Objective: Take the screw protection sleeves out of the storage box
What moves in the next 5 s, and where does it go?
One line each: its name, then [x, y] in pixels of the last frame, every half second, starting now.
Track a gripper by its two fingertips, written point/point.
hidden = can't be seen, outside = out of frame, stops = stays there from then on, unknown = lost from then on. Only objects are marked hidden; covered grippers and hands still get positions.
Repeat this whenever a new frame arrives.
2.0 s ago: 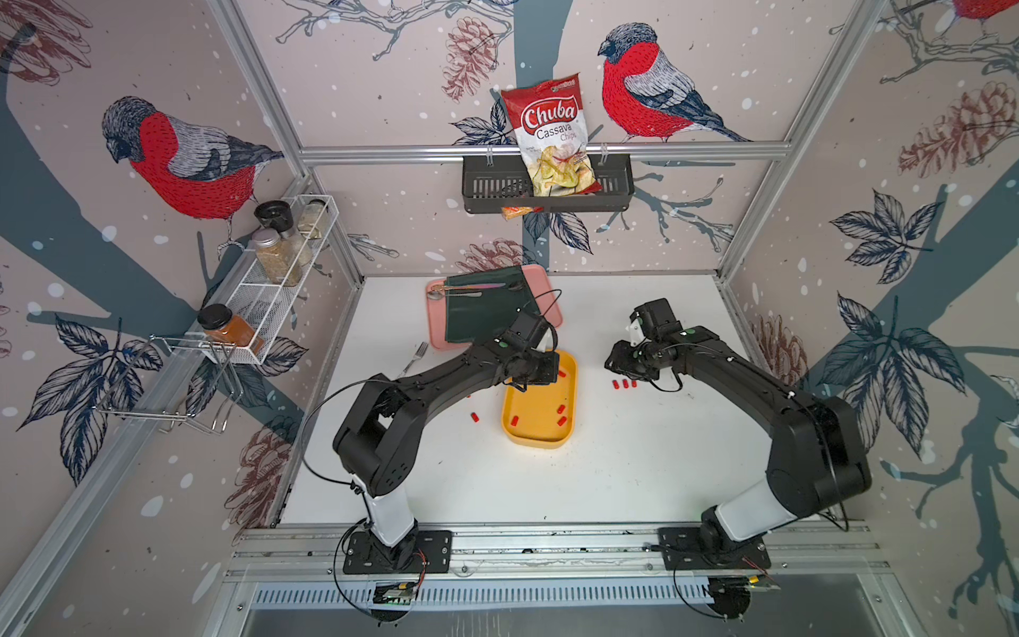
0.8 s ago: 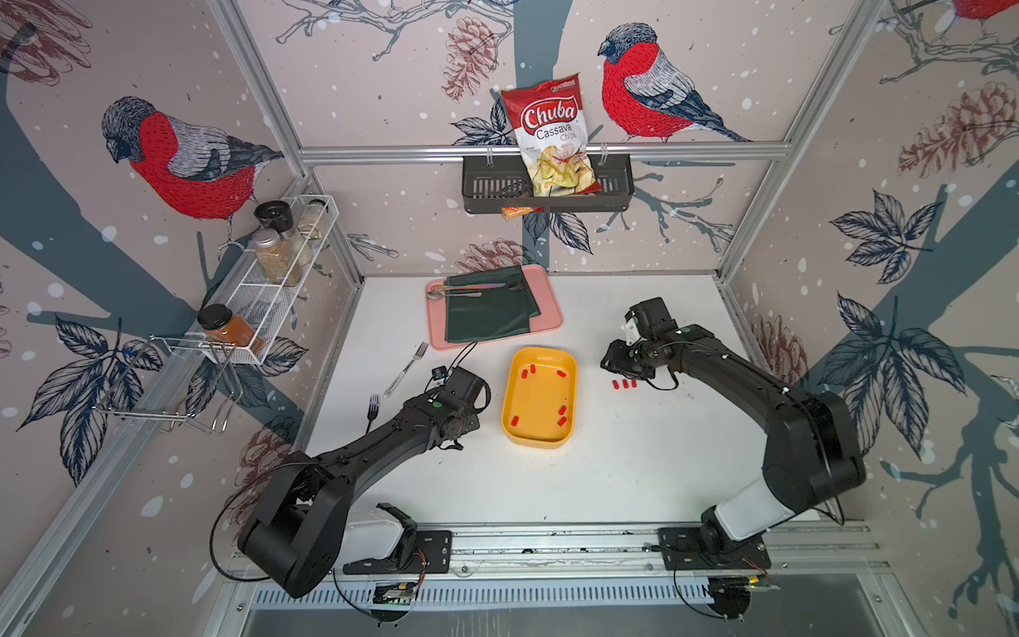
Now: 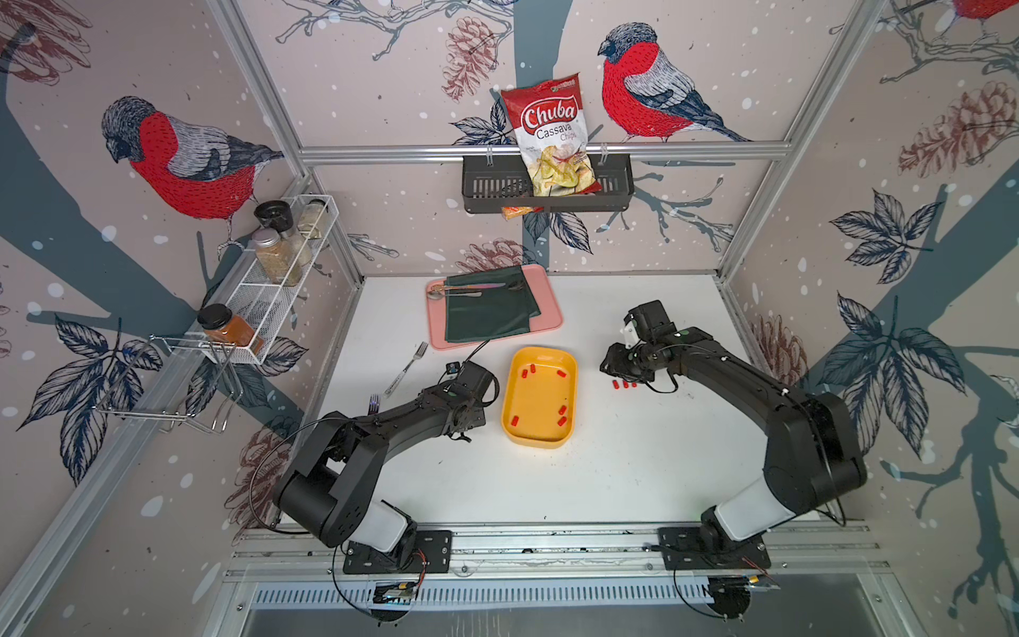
robot's left gripper: [462, 416]/[463, 416] [461, 407]/[470, 405] [461, 413]/[469, 411] [452, 425]/[470, 422] [454, 426]/[466, 424] [464, 423]/[465, 423] [464, 417]/[473, 416] [459, 407]/[481, 401] [463, 404]/[485, 392] [461, 420]/[486, 404] [461, 423]/[487, 407]
robot's right gripper: [600, 368]/[617, 373] [601, 369]/[617, 374] [601, 370]/[617, 374] [600, 371]/[617, 375] [599, 373]/[615, 377] [595, 374]/[612, 378] [593, 376]/[609, 379] [582, 368]/[598, 372] [529, 375]/[540, 385] [507, 389]/[517, 401] [489, 400]/[498, 415]

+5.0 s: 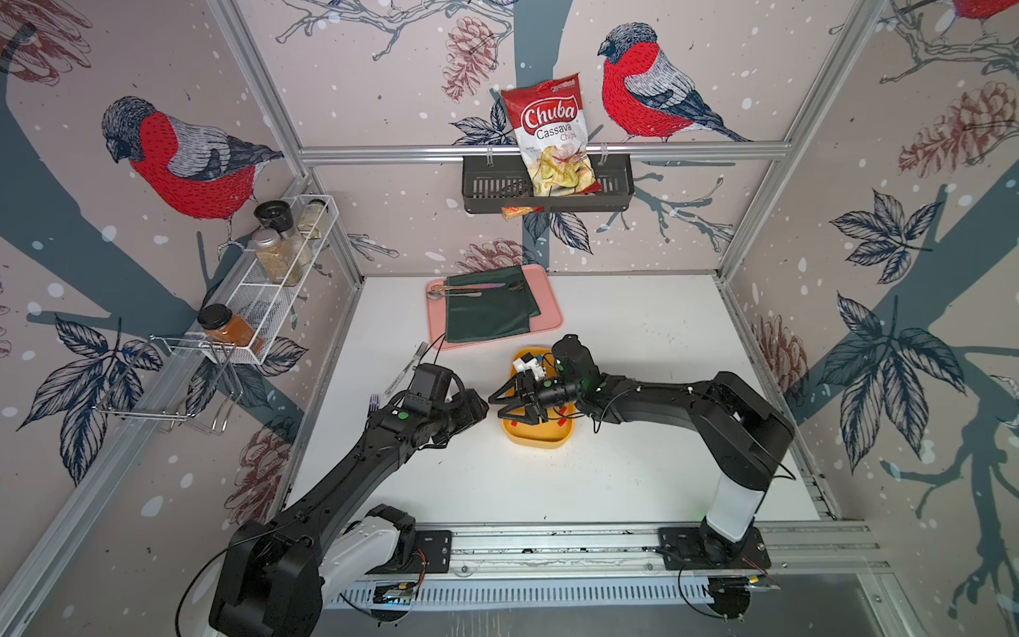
red screw sleeve: hidden hidden hidden [489, 478] [482, 500] hidden hidden [492, 505] hidden hidden hidden
robot's left gripper: [461, 423]/[487, 407] [463, 423]/[488, 407] [465, 425]/[489, 410] [461, 429]/[482, 419] [471, 477]/[490, 471] [468, 521]/[488, 515] [481, 507]/[495, 503] [492, 499]/[494, 499] [487, 445]/[487, 445] [465, 391]/[465, 391] [480, 386]/[480, 386]
robot's right gripper: [489, 400]/[498, 415] [481, 403]/[487, 419] [479, 400]/[483, 417] [503, 381]/[508, 396] [521, 386]/[531, 399] [519, 388]/[530, 401] [521, 397]/[532, 409] [521, 398]/[532, 410] [525, 390]/[536, 402] [542, 384]/[553, 396] [547, 384]/[559, 396]

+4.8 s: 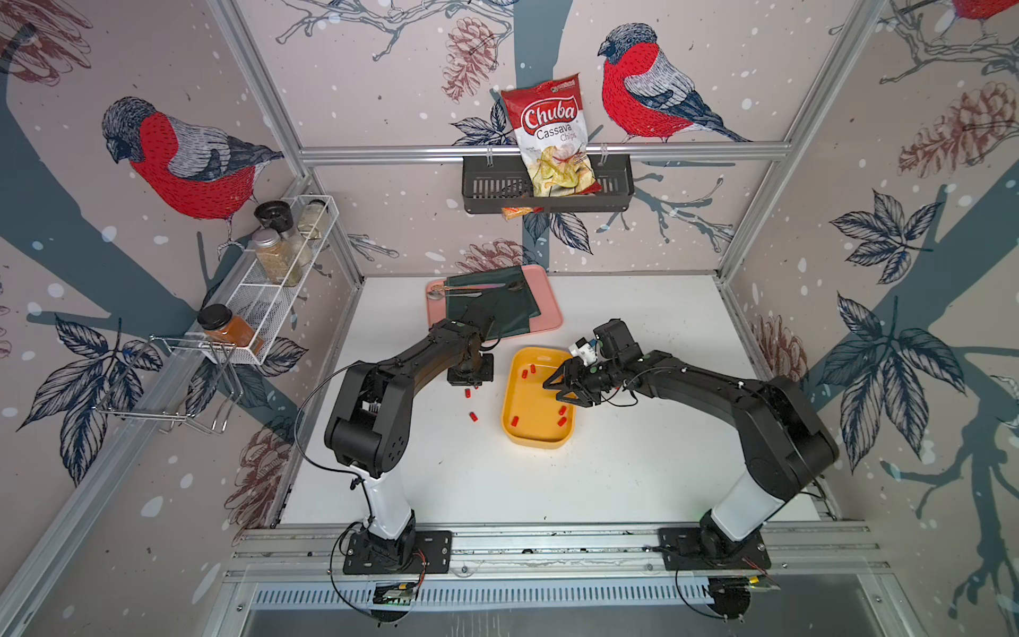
robot's left gripper: [477, 381]/[477, 381] [478, 390]/[483, 390] [480, 384]/[490, 384] [468, 408]/[483, 406] [469, 420]/[483, 416] [473, 415]/[475, 415] [461, 420]/[469, 420] [465, 404]/[477, 404] [516, 377]/[530, 377] [556, 397]/[567, 399] [561, 406]/[567, 407]
robot's right gripper: [544, 385]/[556, 397] [548, 384]/[560, 396] [548, 385]/[560, 397] [548, 386]/[561, 397] [548, 388]/[560, 399] [549, 393]/[562, 404] [549, 392]/[561, 404] [549, 390]/[561, 401] [577, 377]/[589, 390] [605, 380]/[616, 395] [608, 386]/[620, 401]

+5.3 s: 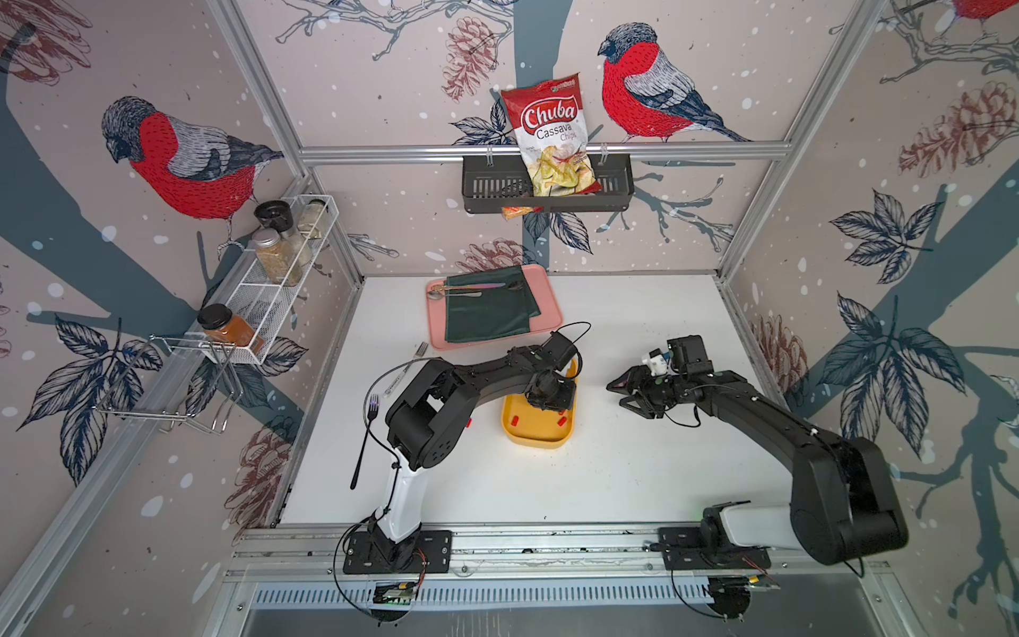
red screw sleeve: [562, 411] hidden hidden hidden [457, 398] [457, 398] hidden hidden hidden [457, 398] [457, 398]
robot's left gripper: [565, 407]/[565, 407] [554, 389]/[554, 389] [468, 381]/[468, 381] [456, 391]/[457, 391] [453, 390]/[460, 388] [486, 364]/[497, 362] [529, 365]/[538, 366] [522, 371]/[528, 372] [527, 368]/[527, 368] [502, 351]/[502, 351] [461, 383]/[461, 383]
robot's right gripper: [608, 387]/[620, 402] [607, 387]/[618, 402] [604, 385]/[615, 400] [601, 385]/[613, 399] [598, 387]/[610, 402] [597, 389]/[609, 404] [595, 388]/[608, 402] [594, 383]/[607, 398] [576, 370]/[592, 382] [550, 354]/[569, 357] [554, 378]/[571, 371]

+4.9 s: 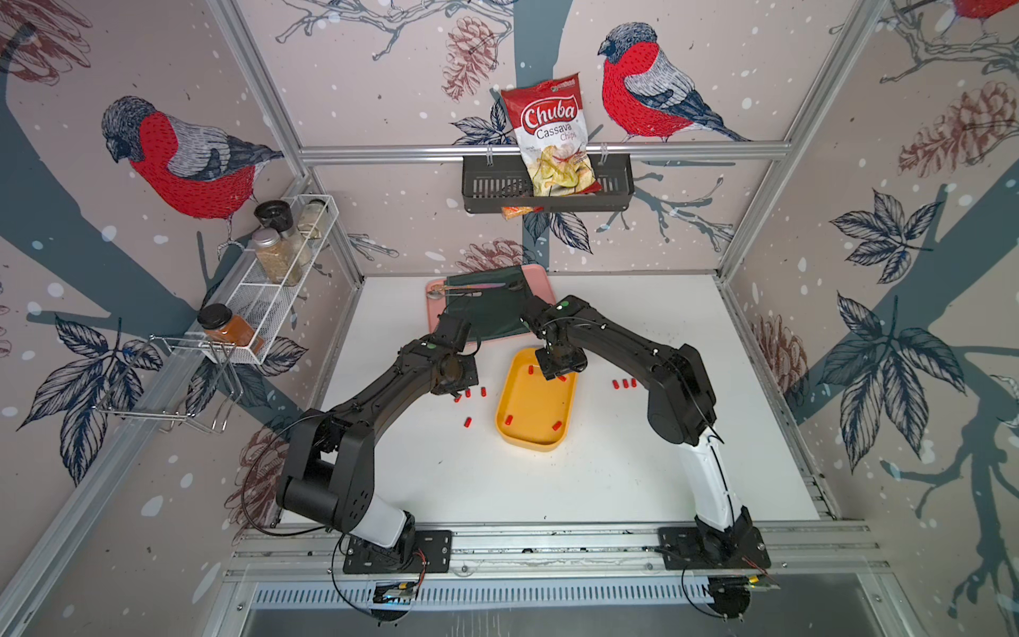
red screw sleeve: [560, 377] hidden hidden hidden hidden hidden hidden hidden [617, 409] stops
robot's left gripper: [462, 381]/[463, 381] [458, 396]/[458, 396] [449, 396]/[449, 396] [444, 396]/[448, 395] [440, 392]/[454, 391] [445, 384]/[460, 382] [469, 366]/[485, 364] [492, 367]/[508, 365] [500, 369]/[515, 368] [501, 374]/[517, 372] [506, 387]/[520, 384]
robot's right gripper: [551, 376]/[570, 370] [556, 381]/[573, 373] [556, 382]/[573, 374] [558, 384]/[575, 375] [559, 387]/[574, 379] [563, 381]/[569, 378] [559, 371]/[561, 370] [622, 380]/[624, 381] [615, 405]/[620, 406] [607, 386]/[624, 389] [569, 370]/[585, 373]

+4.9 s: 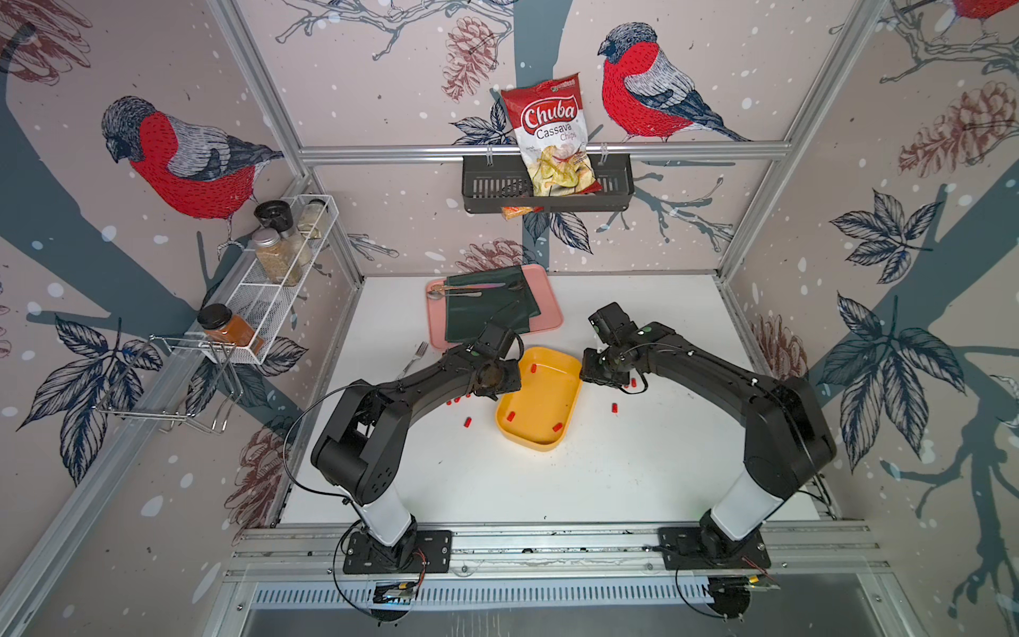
red screw sleeve: [533, 369] hidden hidden hidden hidden hidden hidden hidden [643, 381] hidden hidden
robot's left gripper: [503, 385]/[518, 382] [514, 392]/[528, 387] [515, 399]/[526, 396] [517, 399]/[527, 396] [517, 399]/[528, 396] [518, 395]/[530, 392] [519, 394]/[531, 391] [520, 395]/[532, 392] [520, 395]/[533, 391] [518, 403]/[529, 399] [519, 401]/[521, 400]
robot's right gripper: [580, 376]/[596, 380] [541, 376]/[555, 379] [536, 378]/[549, 380] [533, 372]/[545, 374] [536, 371]/[538, 372] [546, 355]/[548, 355] [645, 381]/[647, 381] [646, 382]/[651, 382] [642, 371]/[656, 372] [541, 385]/[556, 389] [527, 413]/[540, 417]

